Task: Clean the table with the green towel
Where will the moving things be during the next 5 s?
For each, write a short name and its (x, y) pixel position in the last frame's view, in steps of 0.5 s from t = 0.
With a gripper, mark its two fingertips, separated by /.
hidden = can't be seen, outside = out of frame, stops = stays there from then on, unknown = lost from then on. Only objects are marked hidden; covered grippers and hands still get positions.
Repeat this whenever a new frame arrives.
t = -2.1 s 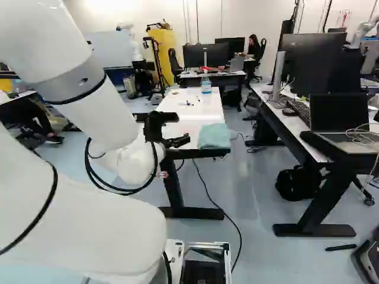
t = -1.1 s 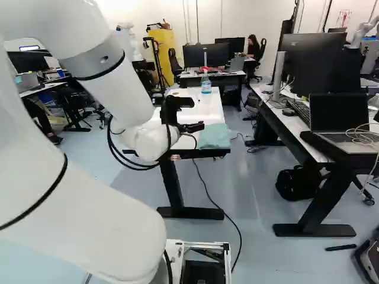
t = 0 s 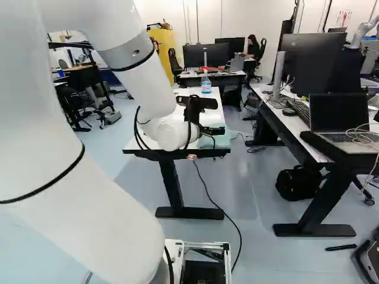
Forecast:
green towel: (214, 136) (214, 136) (214, 136) (214, 136) (214, 136) (213, 135) (213, 134) (214, 133) (212, 131) (209, 128) (206, 127)
black robot gripper: (225, 131)/(207, 130) (228, 131)/(209, 129) (230, 131)/(212, 129) (232, 131)/(213, 129) (230, 132)/(215, 130) (227, 132)/(218, 130) (224, 129)/(217, 128) (221, 126)/(217, 126) (218, 124)/(215, 123) (215, 120)/(212, 120) (212, 118)/(209, 118)

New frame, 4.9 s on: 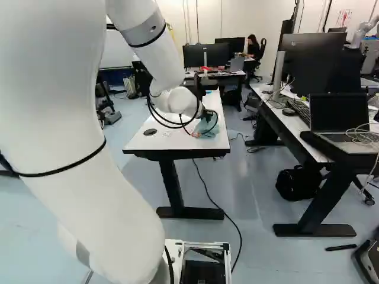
green towel: (206, 127) (205, 127) (204, 129) (204, 130) (204, 130) (204, 130) (204, 130) (200, 127) (193, 128) (187, 130) (187, 132)
black robot gripper: (213, 118)/(209, 118) (210, 119)/(207, 119) (208, 122)/(205, 122) (208, 125)/(204, 125) (208, 125)/(204, 125) (208, 125)/(204, 125) (207, 125)/(204, 125) (202, 122)/(198, 123) (194, 123)/(191, 124) (187, 125)/(184, 126) (189, 128)/(186, 128)

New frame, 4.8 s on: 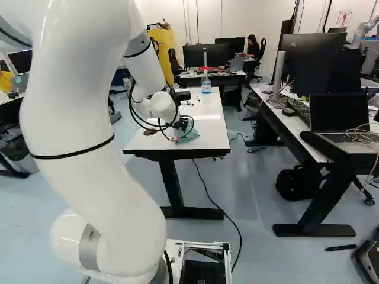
green towel: (185, 132) (189, 133) (193, 132) (194, 130) (191, 130) (187, 131) (186, 133) (188, 133) (190, 132) (196, 131) (203, 130)
black robot gripper: (187, 127)/(183, 128) (193, 129)/(190, 129) (199, 128)/(195, 129) (198, 125)/(195, 126) (194, 125)/(190, 125) (189, 126)/(185, 127) (189, 128)/(185, 129) (191, 128)/(187, 128) (194, 125)/(191, 125) (201, 122)/(198, 122) (209, 121)/(206, 122)

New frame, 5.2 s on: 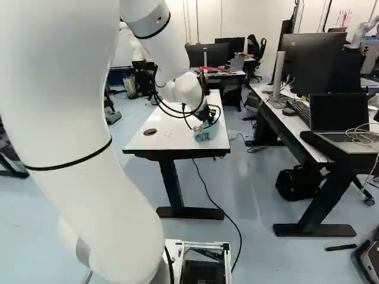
green towel: (206, 130) (205, 128) (198, 127) (191, 126) (185, 124) (182, 123) (181, 125) stops
black robot gripper: (213, 121)/(210, 121) (211, 119)/(207, 120) (202, 117)/(198, 118) (194, 116)/(190, 117) (188, 114)/(185, 115) (185, 115)/(181, 115) (183, 118)/(180, 118) (182, 120)/(178, 121) stops

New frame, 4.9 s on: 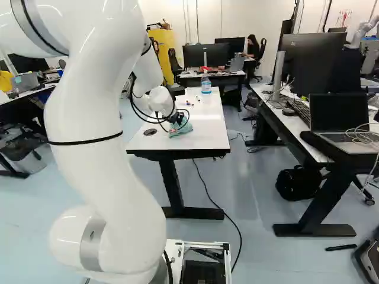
green towel: (181, 127) (178, 127) (172, 129) (168, 131) (170, 134) (174, 135) (179, 131) (178, 130) (173, 130) (170, 131) (172, 133)
black robot gripper: (182, 121)/(178, 122) (177, 121)/(174, 122) (171, 123)/(167, 123) (167, 125)/(163, 126) (171, 128)/(168, 129) (177, 129)/(174, 130) (183, 127)/(179, 128) (181, 125)/(178, 126) (175, 124)/(171, 124) (172, 126)/(168, 126) (174, 127)/(171, 128)

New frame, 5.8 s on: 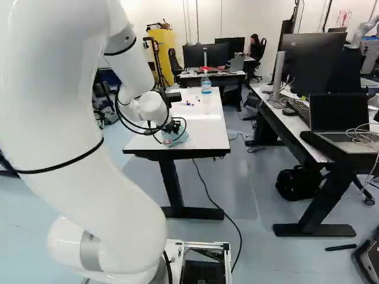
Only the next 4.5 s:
green towel: (175, 135) (176, 132) (178, 131) (181, 131) (187, 131) (188, 131) (197, 131) (205, 132) (211, 134) (214, 135)
black robot gripper: (179, 130)/(175, 131) (179, 124)/(176, 125) (181, 122)/(178, 122) (186, 121)/(182, 122) (191, 120)/(188, 121) (193, 120)/(189, 121) (202, 121)/(198, 122) (210, 122)/(207, 122) (219, 124)/(211, 124) (223, 124)/(210, 125)

